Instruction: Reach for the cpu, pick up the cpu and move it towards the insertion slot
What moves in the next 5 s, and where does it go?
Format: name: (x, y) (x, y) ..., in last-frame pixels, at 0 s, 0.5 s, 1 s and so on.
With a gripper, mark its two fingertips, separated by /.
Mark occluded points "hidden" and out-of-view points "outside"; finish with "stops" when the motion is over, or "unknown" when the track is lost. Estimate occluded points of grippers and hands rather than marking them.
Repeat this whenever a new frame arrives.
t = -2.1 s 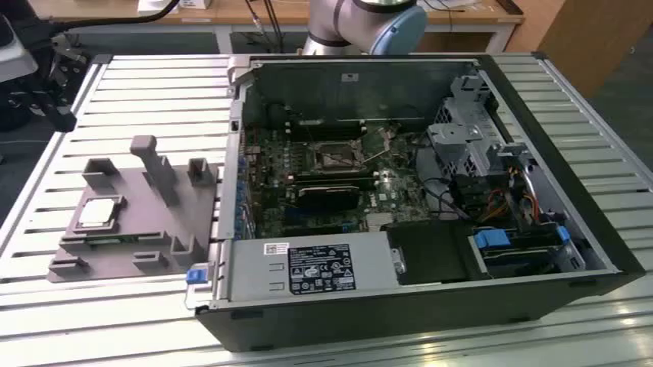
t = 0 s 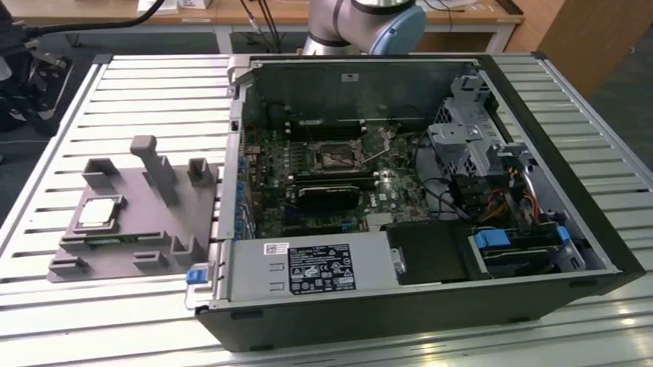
gripper: (53, 131)/(52, 131) (48, 137)/(48, 137) (49, 142)/(48, 142) (58, 147)/(45, 148) (67, 152)/(39, 154) (76, 156)/(34, 159) (82, 161)/(35, 164) (87, 165)/(37, 168) (91, 169)/(40, 172) (92, 173)/(42, 176) (91, 177)/(41, 180)

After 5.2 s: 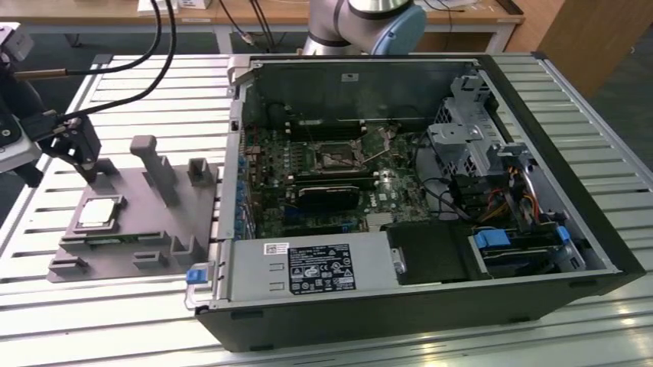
gripper: (91, 178)/(42, 181) (93, 182)/(44, 185) (96, 186)/(48, 189) (99, 190)/(52, 193) (101, 193)/(54, 197) (105, 197)/(58, 200) (108, 199)/(62, 202) (110, 202)/(65, 205) (111, 204)/(67, 208) stops

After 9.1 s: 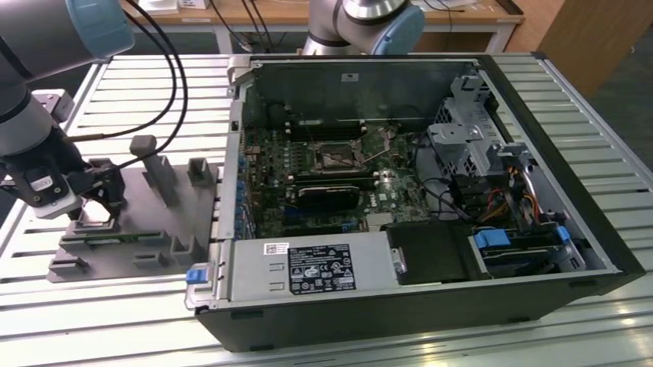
silver square CPU: (97, 212) (97, 212) (97, 212) (97, 212) (97, 212) (96, 211) (95, 209) (92, 207) (88, 202) (84, 199) (81, 195)
gripper: (116, 212)/(80, 215) (116, 212)/(80, 215) (116, 212)/(80, 214) (116, 212)/(81, 214) (114, 212)/(84, 214) (114, 212)/(84, 214) (113, 211)/(83, 213) (110, 207)/(80, 209) (107, 204)/(77, 206) (104, 200)/(73, 202) (101, 196)/(69, 198)

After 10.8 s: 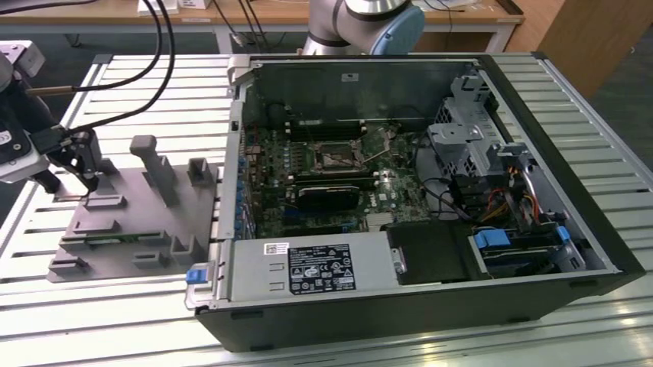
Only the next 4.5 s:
silver square CPU: (71, 186) (71, 184) (70, 183) (68, 181) (67, 180) (66, 179) (64, 177) (62, 175) stops
gripper: (93, 186)/(59, 188) (92, 185)/(58, 187) (91, 183)/(57, 185) (89, 182)/(56, 184) (88, 181)/(54, 183) (87, 178)/(52, 180) (85, 176)/(50, 178) (83, 174)/(48, 176) stops

